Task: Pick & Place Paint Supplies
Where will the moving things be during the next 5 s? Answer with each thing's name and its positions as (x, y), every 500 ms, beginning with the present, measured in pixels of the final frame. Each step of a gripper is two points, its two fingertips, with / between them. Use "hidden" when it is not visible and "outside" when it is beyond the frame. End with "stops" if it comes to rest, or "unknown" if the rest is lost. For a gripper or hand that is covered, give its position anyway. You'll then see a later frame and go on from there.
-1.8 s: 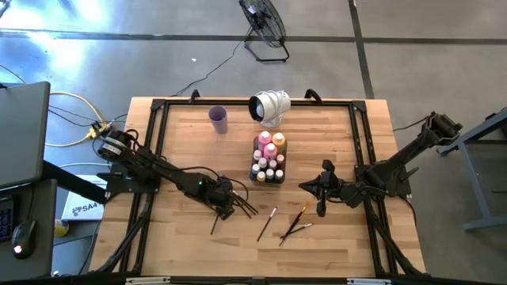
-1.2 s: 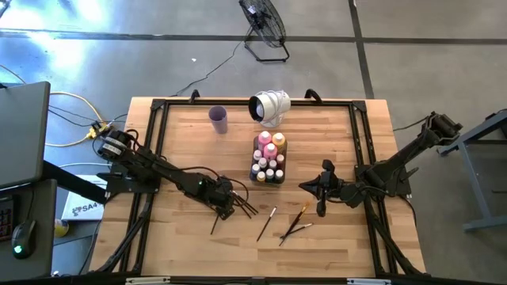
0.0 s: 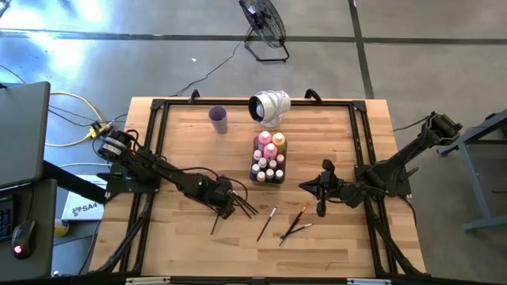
thin black paintbrush: (217, 217) (213, 215) (211, 212) (211, 196) (206, 167) (204, 136) (212, 118) (217, 116) stops
robot's left gripper: (221, 194)/(227, 201) (222, 197)/(223, 197) (223, 198)/(223, 198) (228, 170)/(228, 170) (205, 123)/(205, 123) (218, 99)/(218, 99) (220, 84)/(220, 84) (227, 92)/(227, 92) (227, 94)/(228, 94) (223, 91)/(229, 96) (219, 96)/(223, 100)

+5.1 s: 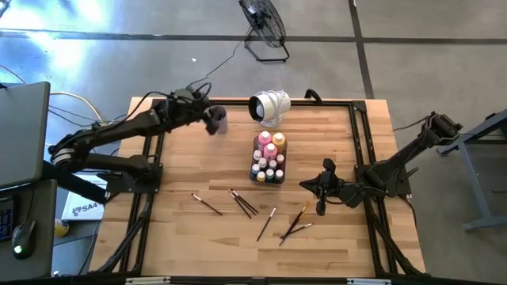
black paintbrush with silver ferrule: (207, 204) (207, 204) (207, 204) (207, 204) (207, 204) (207, 204) (207, 204) (207, 204) (210, 200) (221, 201) (230, 191)
robot's left gripper: (218, 103)/(221, 107) (217, 144)/(217, 144) (205, 179)/(205, 179) (195, 189)/(194, 191) (194, 187)/(191, 197) (195, 191)/(193, 198) (192, 190)/(191, 197) (193, 192)/(192, 195) (193, 195)/(193, 195) (206, 195)/(206, 195) (218, 182)/(218, 182)
robot's right gripper: (299, 184)/(299, 184) (299, 184)/(299, 184) (299, 184)/(299, 184) (299, 184)/(299, 184) (300, 184)/(300, 184) (300, 185)/(300, 185) (300, 185)/(300, 185) (300, 185)/(300, 185) (300, 185)/(300, 185) (299, 187)/(299, 187) (294, 203)/(294, 203)

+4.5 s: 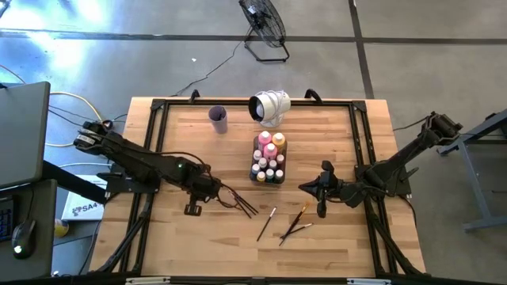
black paintbrush with silver ferrule: (221, 201) (230, 191) (239, 180) (248, 169) (247, 173) (246, 175) (246, 177) (246, 178) (247, 177) (250, 170) (271, 168)
robot's left gripper: (206, 195)/(206, 195) (218, 182)/(218, 182) (228, 175)/(228, 175) (228, 178)/(228, 178) (226, 184)/(226, 184) (226, 185)/(226, 185) (226, 187)/(226, 187) (225, 187)/(225, 187) (228, 186)/(228, 186) (231, 181)/(231, 186) (232, 170)/(232, 176)
robot's right gripper: (299, 187)/(299, 187) (294, 203)/(294, 203) (272, 196)/(272, 196) (261, 189)/(261, 189) (256, 193)/(256, 188) (253, 185)/(254, 180) (252, 179)/(252, 174) (251, 171)/(251, 169) (255, 169)/(255, 169) (258, 165)/(258, 165) (278, 162)/(278, 161)

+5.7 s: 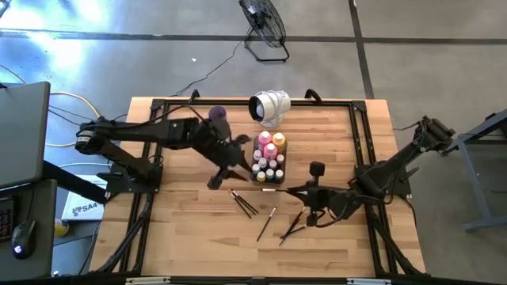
black paintbrush with silver ferrule: (280, 191) (287, 200) (299, 207) (295, 204) (277, 195) (252, 184) (250, 174) (249, 171) (249, 171) (248, 170) (245, 166)
robot's left gripper: (253, 174)/(249, 181) (266, 189)/(260, 196) (277, 182)/(274, 189) (275, 172)/(272, 180) (240, 162)/(238, 171) (241, 164)/(240, 172) (242, 167)/(241, 175) (245, 165)/(243, 173) (249, 166)/(247, 174) (249, 168)/(248, 173) (249, 169)/(248, 170)
robot's right gripper: (287, 190)/(287, 190) (289, 196)/(289, 196) (305, 209)/(305, 208) (299, 206)/(300, 206) (281, 193)/(281, 193) (257, 185)/(257, 185) (256, 174)/(256, 174) stops

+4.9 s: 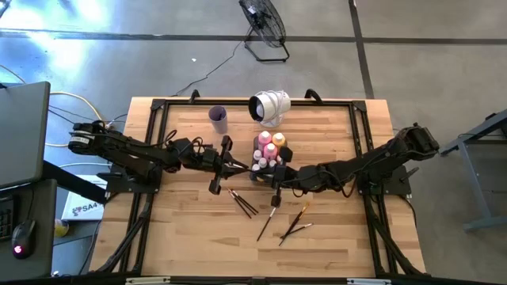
black paintbrush with silver ferrule: (248, 170) (232, 148) (217, 126) (214, 119) (213, 117) (213, 116) (215, 117) (218, 120) stops
robot's left gripper: (249, 169)/(248, 170) (244, 160)/(244, 161) (224, 125)/(224, 125) (210, 108)/(210, 108) (212, 109)/(212, 110) (212, 110)/(214, 112) (212, 104)/(218, 109) (205, 103)/(210, 108) (194, 114)/(199, 119) (199, 134)/(200, 142) (205, 158)/(204, 166)
robot's right gripper: (255, 173)/(255, 173) (259, 179)/(261, 171) (281, 194)/(282, 186) (288, 192)/(288, 191) (288, 191)/(288, 190) (288, 191)/(288, 190) (288, 191)/(288, 190) (288, 191)/(288, 191) (288, 191)/(288, 190) (289, 191)/(289, 191) (293, 203)/(293, 202)

